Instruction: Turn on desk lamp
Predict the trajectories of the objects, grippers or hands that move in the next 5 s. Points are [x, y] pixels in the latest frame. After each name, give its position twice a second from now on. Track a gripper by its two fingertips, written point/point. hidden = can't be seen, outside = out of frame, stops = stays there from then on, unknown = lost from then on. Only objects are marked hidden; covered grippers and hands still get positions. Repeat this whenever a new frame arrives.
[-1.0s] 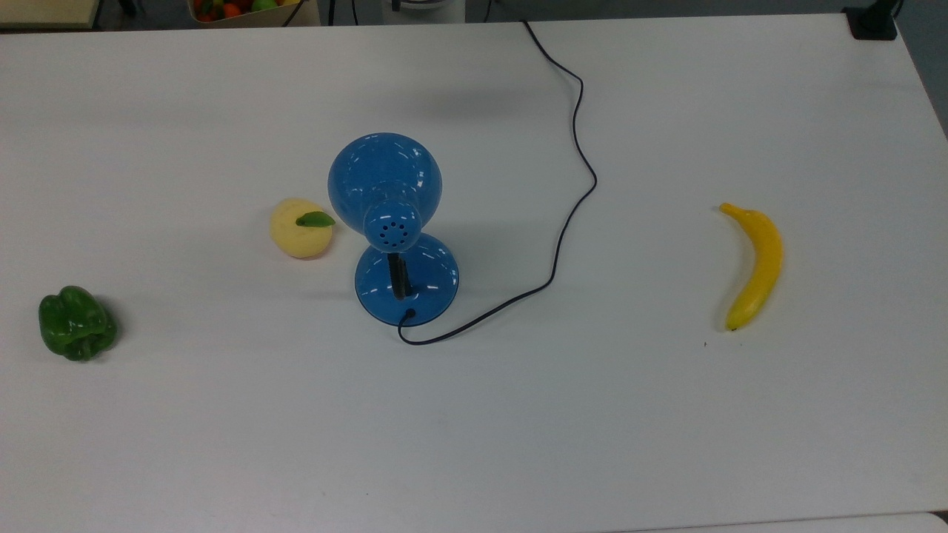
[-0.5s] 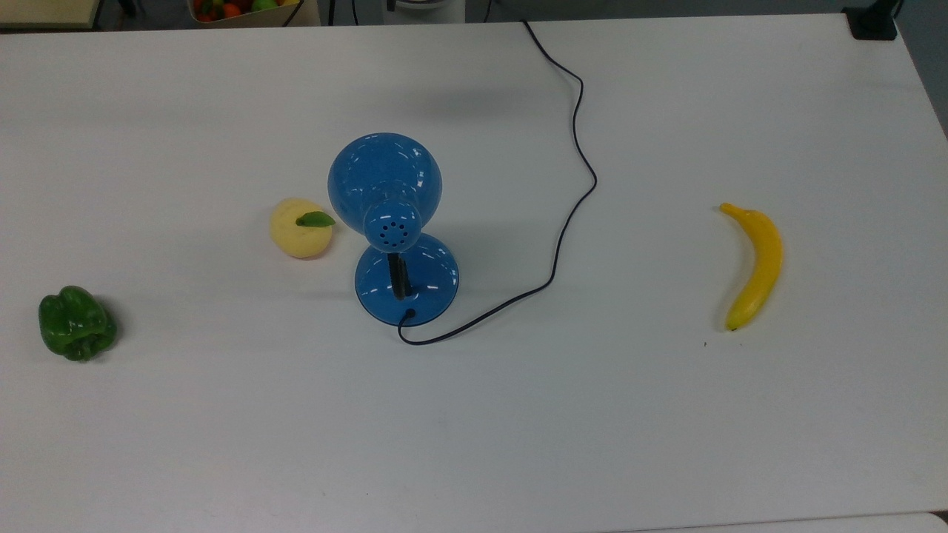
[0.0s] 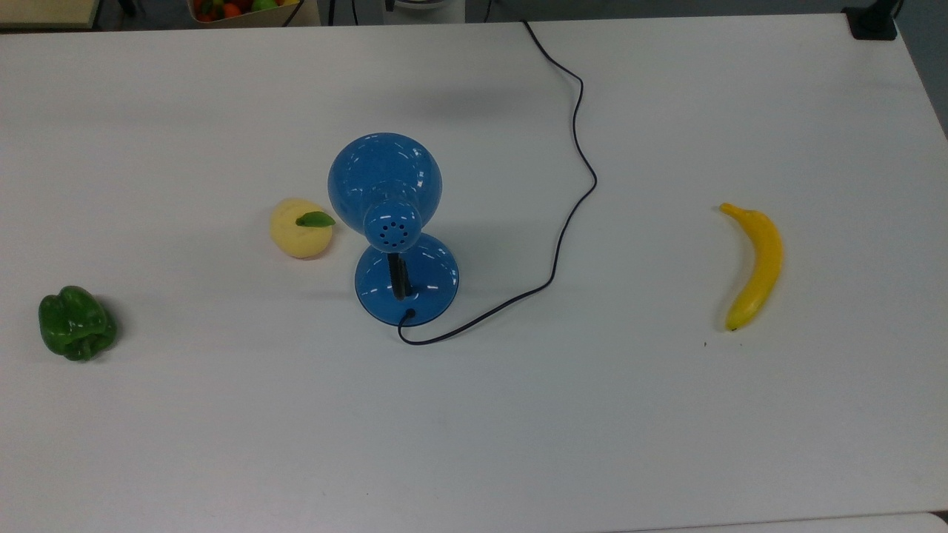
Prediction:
black robot gripper: outside outside [344, 34]/[351, 34] [360, 93]/[367, 93] [373, 148]/[381, 148] [388, 197]/[395, 197] [397, 226]/[404, 226] [400, 238]/[407, 238] [401, 244]/[409, 244] stops

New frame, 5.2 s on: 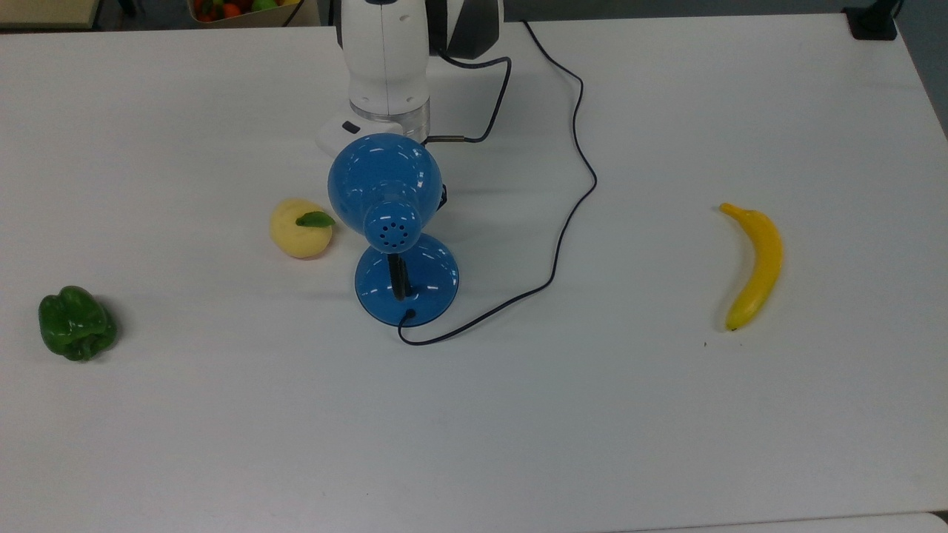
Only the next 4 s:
black robot gripper: [401, 250]/[409, 250] [401, 253]/[409, 253] [402, 257]/[410, 257] [403, 258]/[410, 258] [399, 235]/[406, 235] [385, 164]/[391, 164] [366, 85]/[378, 87] [355, 52]/[373, 55] outside

